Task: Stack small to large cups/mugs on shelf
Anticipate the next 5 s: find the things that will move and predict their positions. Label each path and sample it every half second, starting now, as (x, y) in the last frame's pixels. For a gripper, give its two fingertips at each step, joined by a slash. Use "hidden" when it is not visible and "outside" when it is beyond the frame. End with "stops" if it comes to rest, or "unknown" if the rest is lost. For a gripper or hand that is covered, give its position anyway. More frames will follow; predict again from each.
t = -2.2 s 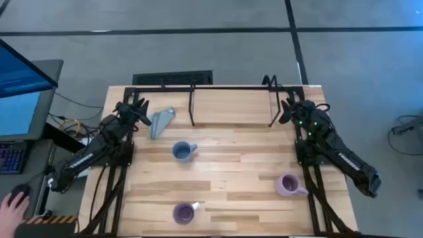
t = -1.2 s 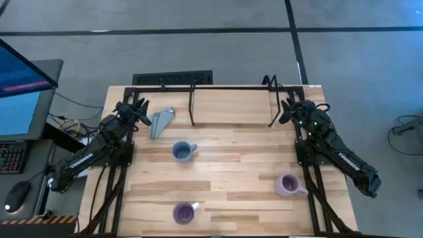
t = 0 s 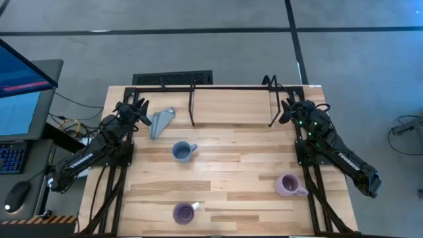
robot's right gripper: (281, 101)/(287, 99) (281, 101)/(287, 99) (281, 101)/(287, 99) (281, 101)/(287, 99) (281, 101)/(287, 98) (282, 98)/(288, 96) (279, 100)/(284, 97) (282, 99)/(286, 93) (270, 100)/(273, 93) (252, 107)/(254, 98) (241, 112)/(242, 103)

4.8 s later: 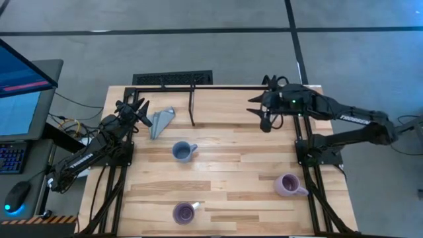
robot's left gripper: (146, 99)/(149, 101) (146, 99)/(149, 101) (146, 99)/(149, 101) (146, 99)/(149, 101) (159, 112)/(161, 116) (164, 127)/(165, 131) (167, 140)/(168, 144) (169, 147)/(170, 151) (172, 147)/(172, 151) (172, 148)/(173, 152) (177, 147)/(178, 152)
robot's right gripper: (246, 110)/(248, 101) (232, 117)/(233, 108) (221, 121)/(221, 112) (215, 132)/(215, 123) stops

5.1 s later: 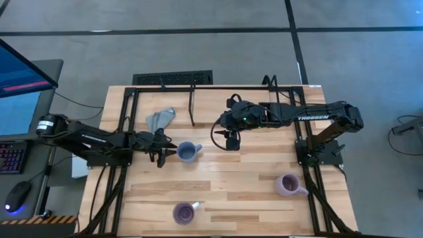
blue mug: (188, 152) (199, 153) (205, 153) (208, 153) stops
robot's left gripper: (178, 148)/(179, 152) (187, 149)/(188, 153) (199, 148)/(199, 153) (188, 139)/(188, 144) (173, 131)/(174, 136) (171, 132)/(172, 137) stops
robot's right gripper: (215, 133)/(215, 123) (215, 133)/(215, 123) (218, 134)/(218, 125) (219, 134)/(219, 125) (210, 139)/(211, 131) (209, 142)/(210, 134) (209, 145)/(210, 138) stops

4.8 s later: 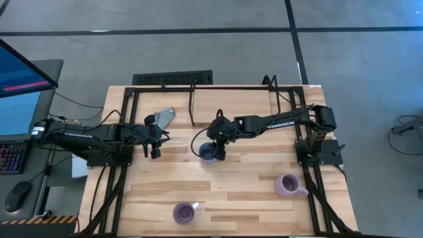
blue mug: (209, 153) (209, 153) (211, 151) (211, 152) (211, 153) (213, 145) (214, 130) (222, 112) (241, 104) (250, 104) (252, 110)
robot's right gripper: (209, 146)/(210, 139) (209, 146)/(210, 139) (207, 147)/(209, 140) (209, 145)/(209, 143) (208, 145)/(209, 144) (212, 139)/(213, 138) (216, 121)/(216, 120) (227, 105)/(228, 104) (245, 96)/(246, 96) (250, 97)/(251, 97) (252, 107)/(253, 107)

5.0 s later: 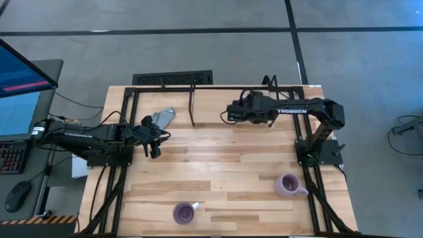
blue mug: (252, 110) (252, 104) stops
robot's right gripper: (252, 107)/(253, 107) (252, 102)/(253, 102) (258, 100)/(259, 100) (259, 100)/(260, 100) (258, 101)/(260, 102) (257, 102)/(260, 103) (257, 102)/(260, 103) (256, 102)/(262, 105) (256, 100)/(263, 103) (259, 95)/(266, 98) (254, 77)/(263, 77)

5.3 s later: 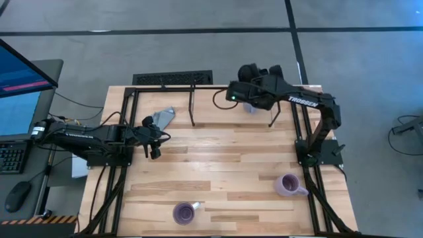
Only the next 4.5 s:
robot's left gripper: (167, 134)/(169, 139) (169, 134)/(170, 138) (170, 133)/(171, 138) (171, 138)/(172, 143) (171, 138)/(173, 142) (176, 146)/(176, 151) (174, 160)/(174, 165) (179, 195)/(179, 198) (182, 195)/(179, 203) (178, 194)/(176, 204)
robot's right gripper: (251, 72)/(259, 69) (250, 77)/(256, 73) (252, 91)/(257, 86) (249, 122)/(253, 116) (265, 133)/(269, 128) (268, 127)/(272, 123) stops

